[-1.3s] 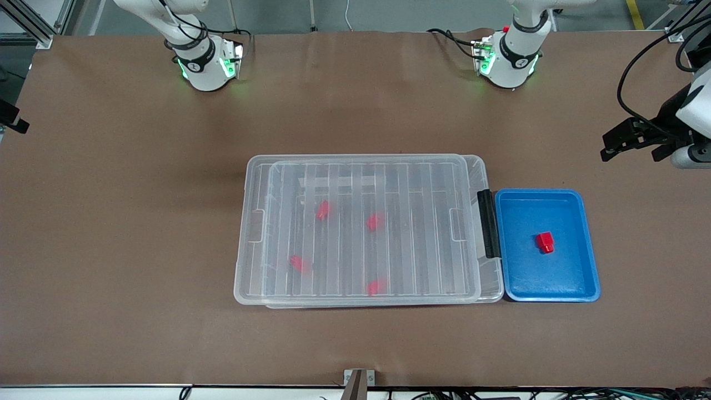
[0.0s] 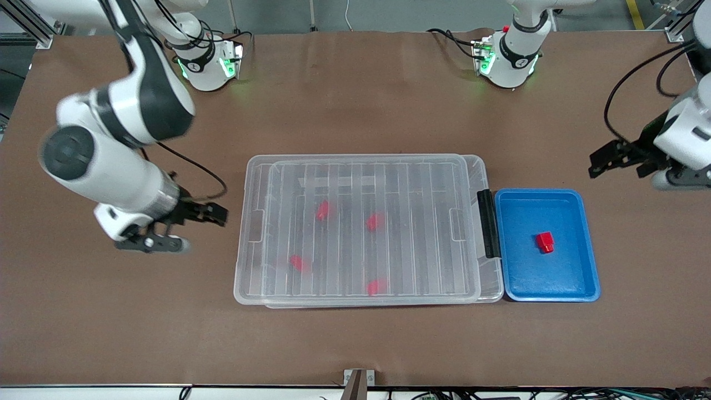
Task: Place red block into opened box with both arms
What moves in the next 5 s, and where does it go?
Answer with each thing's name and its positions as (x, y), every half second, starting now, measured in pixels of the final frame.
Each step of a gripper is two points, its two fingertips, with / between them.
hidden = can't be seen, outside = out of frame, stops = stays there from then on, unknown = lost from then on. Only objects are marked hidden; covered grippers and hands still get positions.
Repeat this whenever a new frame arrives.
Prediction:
clear plastic box lid: (358, 229) (358, 229) (358, 229) (354, 229) (337, 230) (306, 232) (282, 232) stops
robot's left gripper: (592, 174)/(636, 174) (566, 218)/(601, 215) (543, 245)/(571, 236) (532, 247)/(557, 237) (532, 243)/(550, 236) (545, 249)/(555, 245) (527, 239)/(539, 236) (465, 224)/(478, 224) (429, 231)/(441, 232) (424, 234)/(435, 235) (419, 241)/(445, 244)
robot's right gripper: (184, 220)/(222, 221) (215, 250)/(251, 251) (216, 254)/(252, 252) (208, 257)/(244, 254) (188, 264)/(225, 257) (154, 271)/(191, 261) (133, 274)/(171, 262) (106, 256)/(149, 253) (4, 170)/(49, 180) outside/(31, 146) outside/(33, 145)

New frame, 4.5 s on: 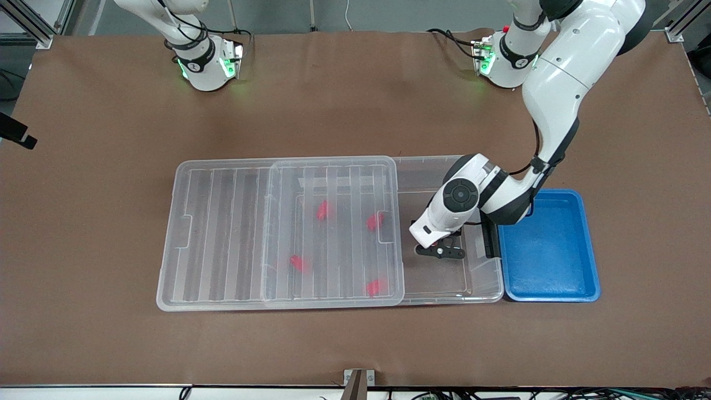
clear plastic box lid: (282, 232) (282, 232) (282, 232) (282, 232) (282, 232) (284, 231) (301, 230) (328, 229) (345, 229) (349, 229) (352, 229)
robot's left gripper: (424, 234)/(435, 235) (419, 242)/(446, 244) (439, 230)/(475, 231) (528, 202)/(572, 203) (593, 177)/(640, 176) (588, 179)/(634, 177) (590, 161)/(634, 159) stops
robot's right gripper: outside/(32, 146) outside/(34, 145) outside/(30, 144) (32, 185)/(73, 187) (137, 244)/(162, 240) (162, 241)/(164, 241) (183, 240)/(184, 239) (217, 233)/(218, 233) (231, 232)/(233, 232) stops

